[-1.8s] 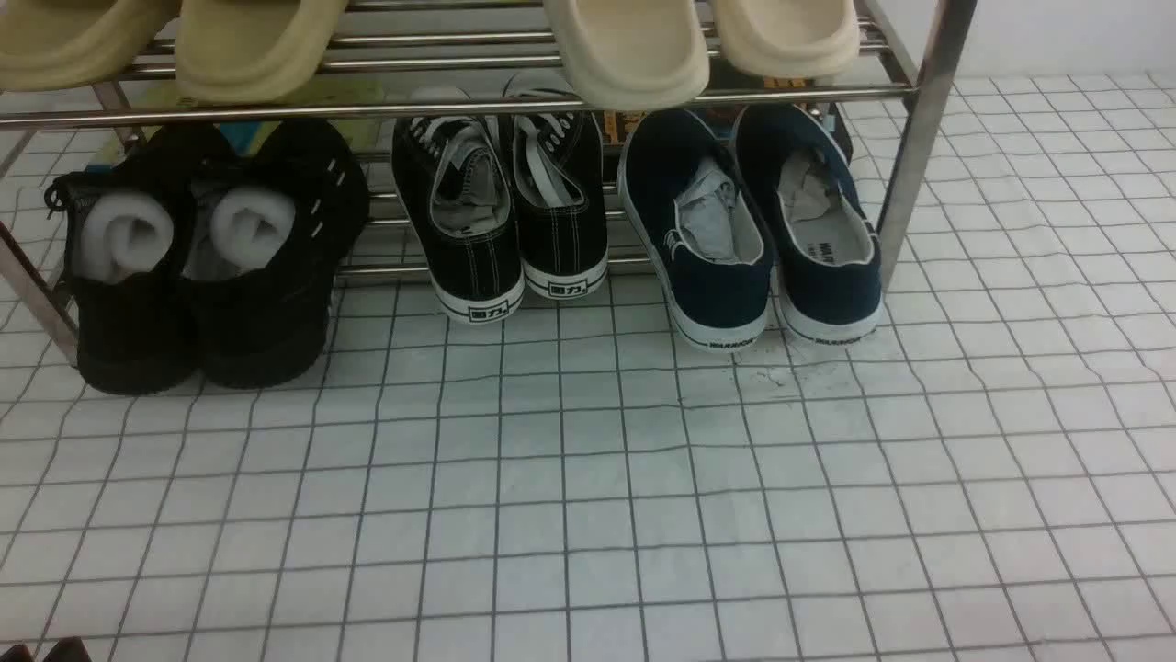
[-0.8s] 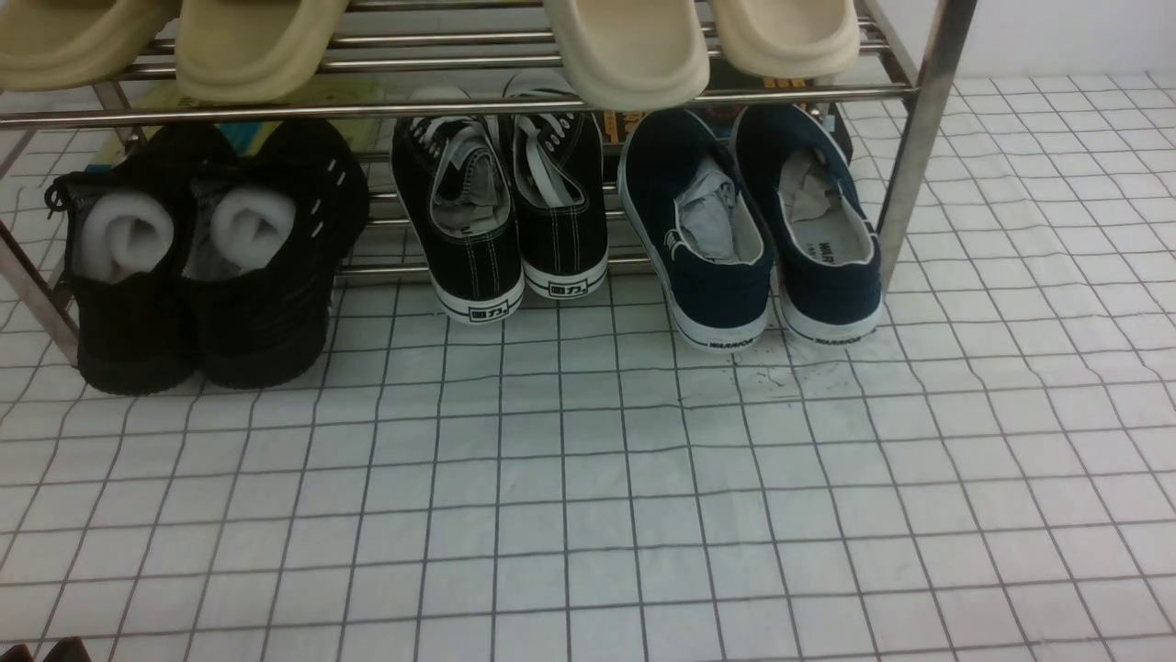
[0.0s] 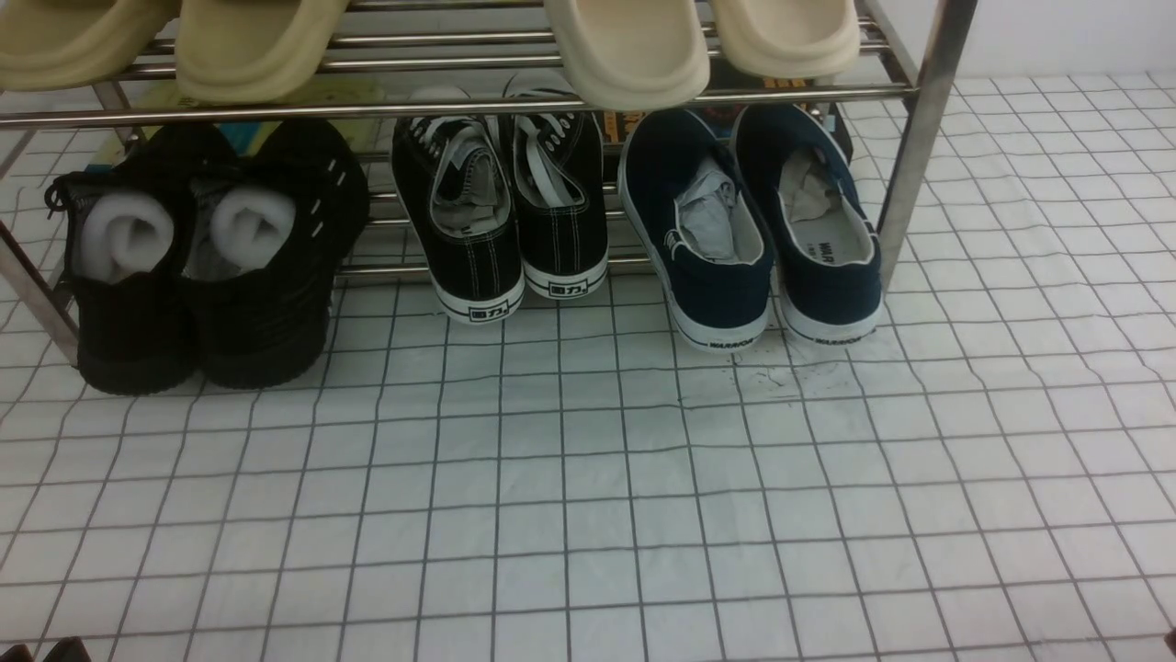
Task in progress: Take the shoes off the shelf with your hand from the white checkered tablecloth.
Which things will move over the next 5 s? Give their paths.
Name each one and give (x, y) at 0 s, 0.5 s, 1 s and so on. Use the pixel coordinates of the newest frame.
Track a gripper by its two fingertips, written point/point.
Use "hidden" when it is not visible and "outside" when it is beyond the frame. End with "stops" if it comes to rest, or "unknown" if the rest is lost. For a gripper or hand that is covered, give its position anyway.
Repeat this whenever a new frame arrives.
navy slip-on shoe: (696, 228) (696, 228) (696, 228) (696, 228) (707, 235) (720, 245) (744, 337) (704, 413) (669, 459) (663, 470) (663, 471)
robot's right gripper: outside outside (1016, 545)/(1034, 544) (723, 312)/(776, 288) (639, 276)/(690, 244) (674, 280)/(684, 274) (725, 345)/(732, 341) (655, 474)/(662, 470) (612, 493)/(649, 475) (704, 289)/(777, 256) (785, 267)/(840, 247)

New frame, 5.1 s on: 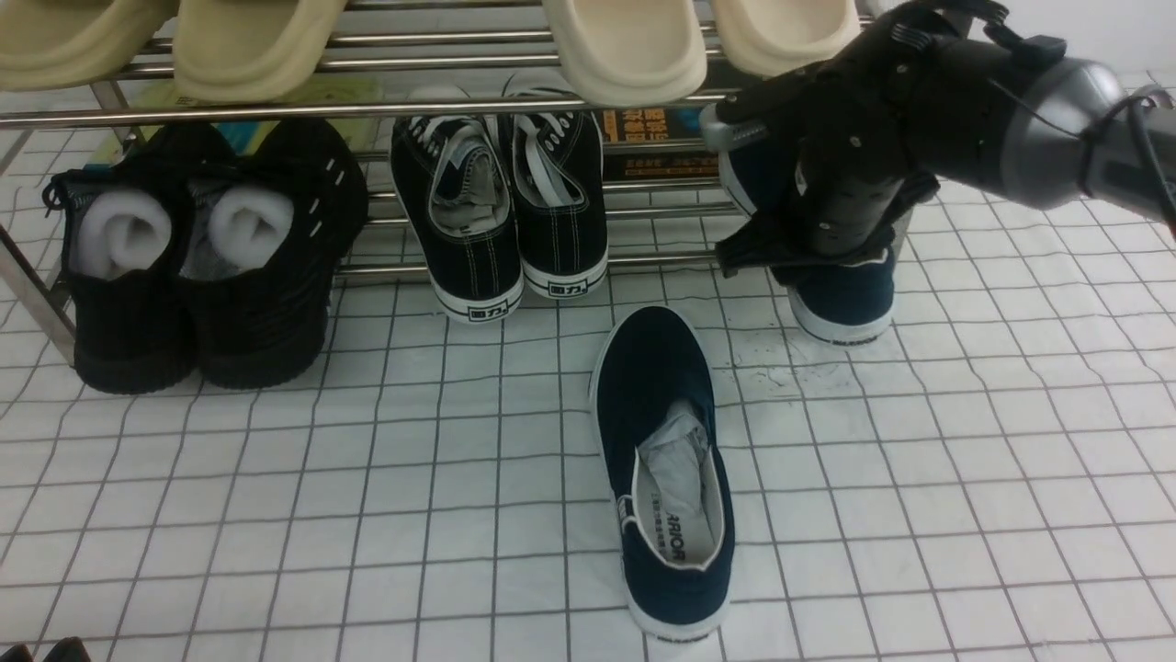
navy slip-on shoe: (808, 222) (854, 326) (854, 398) (809, 415) (801, 451) stops
robot's right gripper: (784, 273)/(829, 257) (857, 309)/(862, 307) (833, 478)/(837, 477) (780, 460)/(793, 457) (765, 477)/(825, 458) (894, 339)/(897, 337) (1035, 433)/(1035, 432) (1044, 538)/(1045, 537) (1048, 557)/(1050, 556) outside outside

